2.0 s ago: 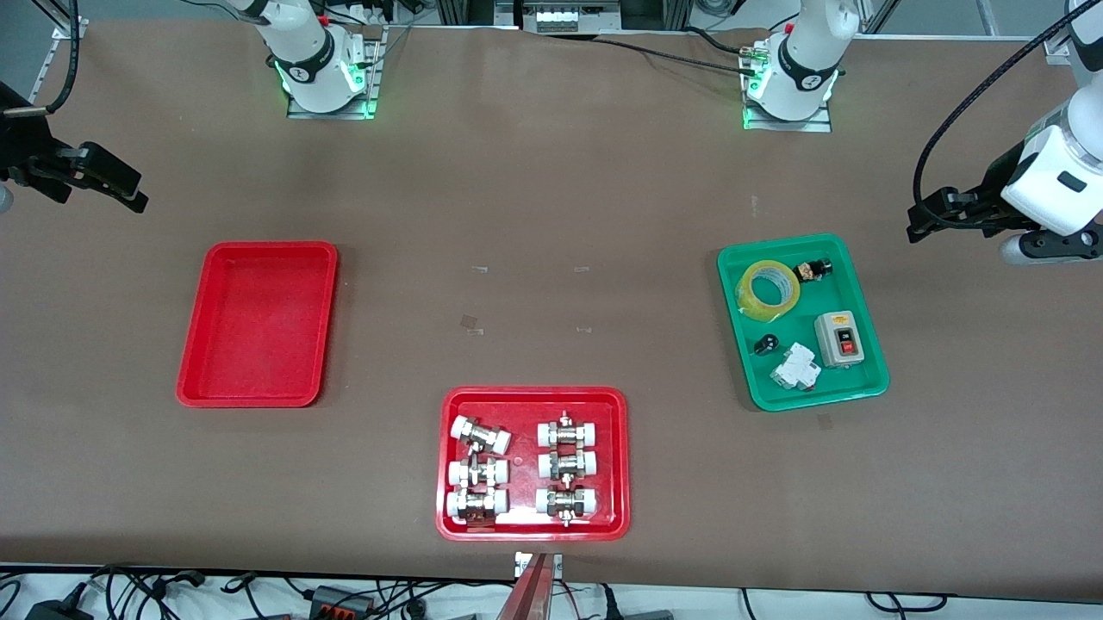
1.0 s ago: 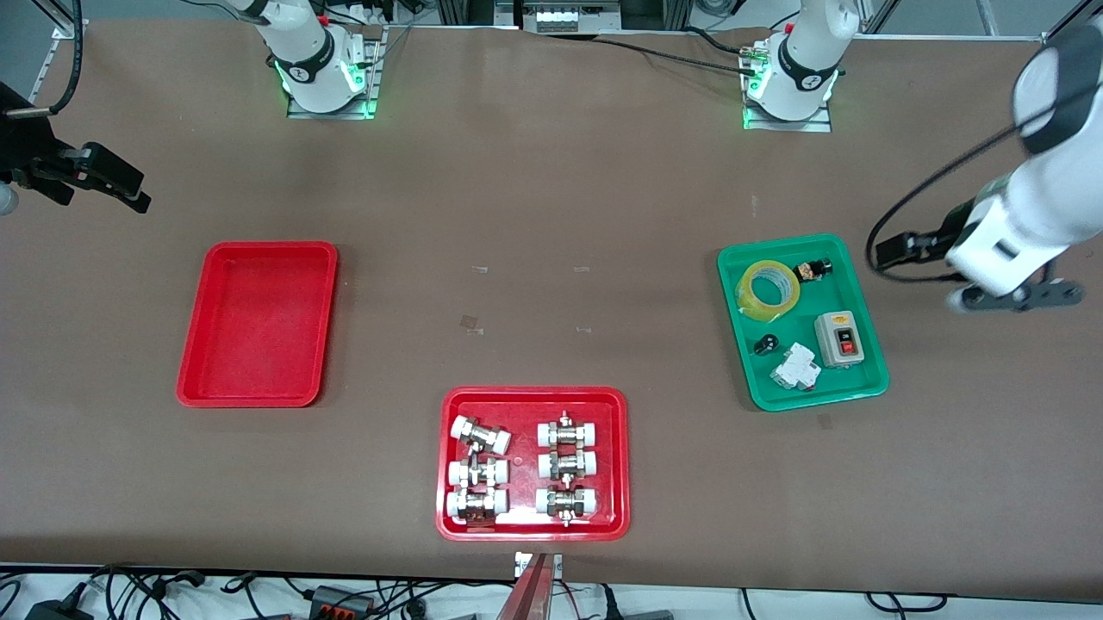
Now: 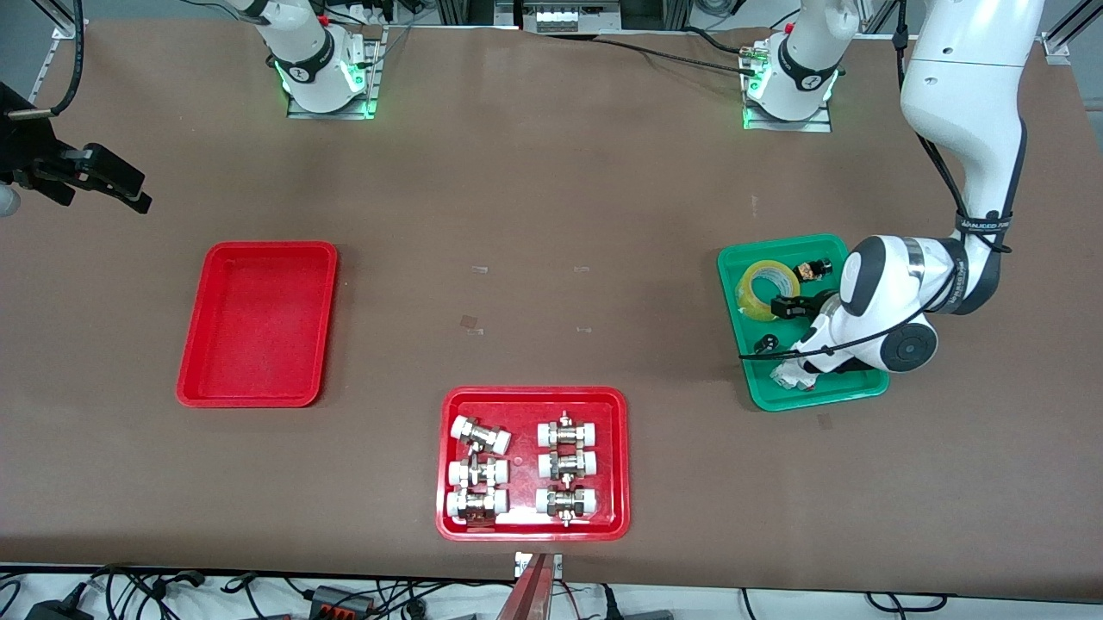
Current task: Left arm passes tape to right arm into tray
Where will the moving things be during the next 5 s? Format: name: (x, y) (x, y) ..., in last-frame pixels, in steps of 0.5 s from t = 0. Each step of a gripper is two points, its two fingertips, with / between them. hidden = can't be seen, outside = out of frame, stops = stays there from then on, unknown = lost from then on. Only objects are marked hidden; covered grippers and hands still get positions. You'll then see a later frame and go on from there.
yellow tape roll: (769, 289) (769, 289) (765, 289) (768, 293) (788, 296) (703, 307) (576, 307) (472, 297) (449, 278) stops
robot's left gripper: (778, 300)/(823, 296) (771, 290)/(812, 285) (772, 285)/(794, 281) (787, 284)/(796, 283) (812, 289)/(823, 289) (731, 307)/(742, 309) (588, 326)/(598, 330) (491, 291)/(500, 296) (478, 280)/(488, 285) (472, 276)/(482, 280) (471, 274)/(481, 278)
robot's right gripper: (73, 199)/(144, 207) (74, 199)/(144, 207) (74, 199)/(144, 207) (74, 199)/(144, 207) (74, 199)/(144, 207) (74, 199)/(145, 207) (81, 202)/(150, 210) (169, 214)/(224, 208) (275, 258)/(316, 239) (364, 277)/(405, 252) (390, 295)/(430, 271)

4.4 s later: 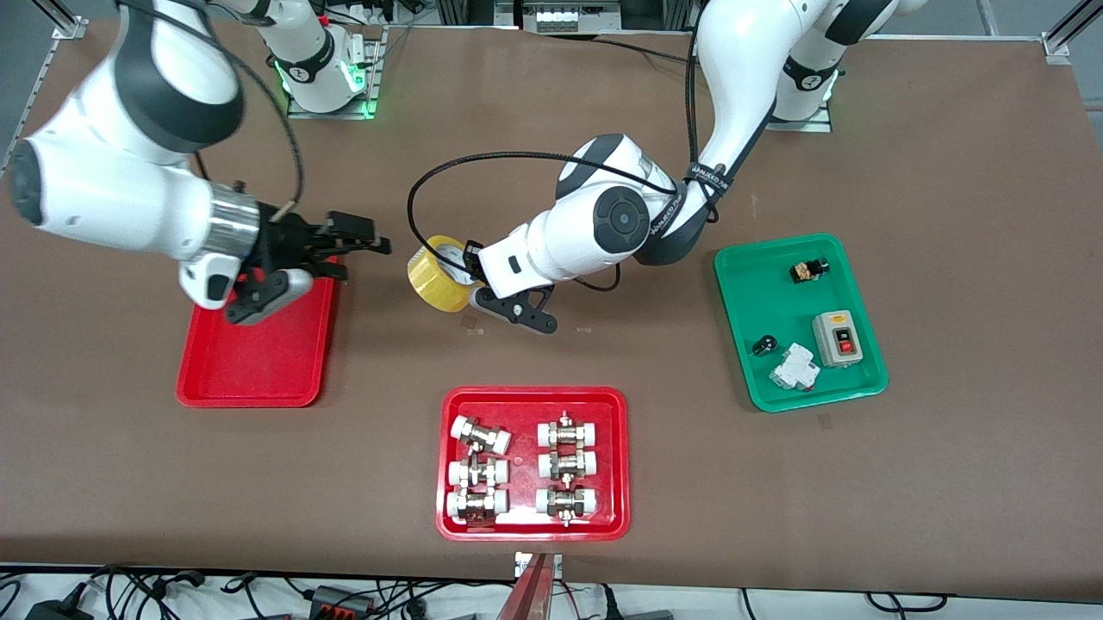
yellow tape roll: (443, 274) (443, 274) (443, 274) (443, 276) (445, 280) (446, 285) (397, 296) (330, 303) (288, 307) (278, 316) (269, 325)
robot's left gripper: (471, 275)/(482, 279) (471, 275)/(481, 279) (472, 275)/(482, 279) (471, 273)/(481, 278) (471, 275)/(481, 279) (475, 283)/(492, 292) (588, 326)/(643, 342) (818, 295)/(883, 297) (856, 286)/(924, 282) (860, 263)/(925, 257) (885, 260)/(953, 252)
robot's right gripper: (347, 273)/(388, 249) (386, 292)/(426, 267) (404, 293)/(443, 269) (406, 294)/(445, 271) (424, 289)/(448, 275) (425, 290)/(449, 275) (384, 301)/(406, 288) (289, 306)/(305, 293) (267, 311)/(278, 297) (245, 323)/(264, 300) (221, 347)/(252, 312)

